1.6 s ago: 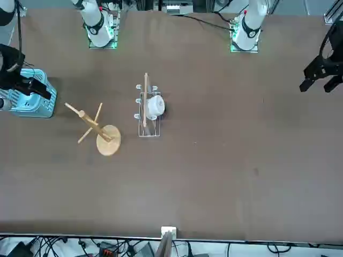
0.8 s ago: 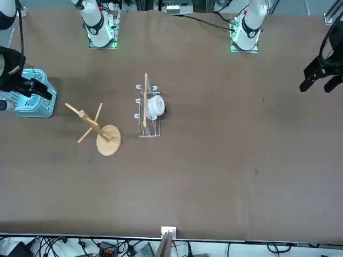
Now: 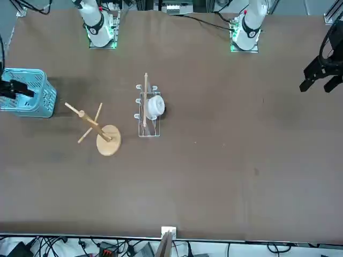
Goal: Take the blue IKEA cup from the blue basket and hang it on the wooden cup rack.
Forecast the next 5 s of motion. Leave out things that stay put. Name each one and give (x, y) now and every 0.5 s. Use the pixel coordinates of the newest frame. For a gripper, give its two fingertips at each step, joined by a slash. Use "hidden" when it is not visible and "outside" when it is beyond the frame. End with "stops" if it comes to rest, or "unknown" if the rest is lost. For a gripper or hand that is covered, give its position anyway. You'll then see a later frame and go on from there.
light blue cup: (27, 99) (27, 99) (27, 99) (27, 99) (27, 99) (27, 99) (27, 99) (27, 99) (27, 99) (21, 101) (14, 98)
left gripper: (34, 93)/(33, 97) (34, 94)/(28, 98) (34, 95)/(23, 99) (34, 96)/(18, 100) (36, 96)/(21, 100) (38, 96)/(23, 100) (38, 96)/(23, 100) (37, 97)/(24, 101) (37, 98)/(24, 101) (29, 99)/(15, 102) (18, 91)/(4, 96)

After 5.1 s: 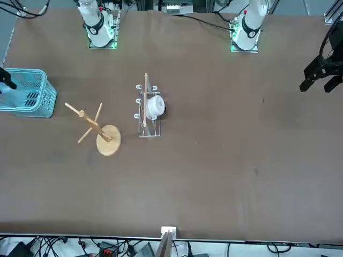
light blue cup: (12, 97) (11, 92) (21, 91) (33, 91) (47, 102) (54, 110) (58, 114) (58, 115) (52, 112) (53, 111) (52, 109)
left gripper: (16, 88)/(1, 94) (9, 82)/(0, 95) (18, 80)/(10, 96) (28, 78)/(21, 98) (41, 89)/(37, 110) (48, 98)/(44, 119) (53, 103)/(49, 124) (53, 105)/(48, 125) (47, 101)/(42, 122) (46, 99)/(42, 120) (46, 97)/(42, 118)

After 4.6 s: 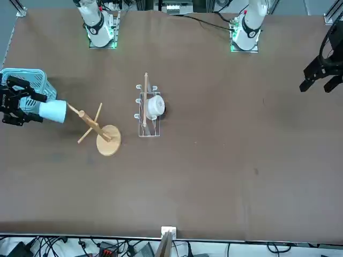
light blue cup: (53, 110) (52, 108) (51, 106) (50, 105) (53, 107) (58, 109) (64, 111) (69, 111) (74, 110) stops
left gripper: (47, 99)/(43, 120) (46, 96)/(42, 117) (45, 93)/(40, 114) (45, 93)/(40, 113) (48, 94)/(42, 114) (53, 97)/(47, 117) (57, 100)/(51, 120) (59, 101)/(53, 122) (61, 102)/(55, 123) (53, 101)/(44, 122) (47, 95)/(31, 109)

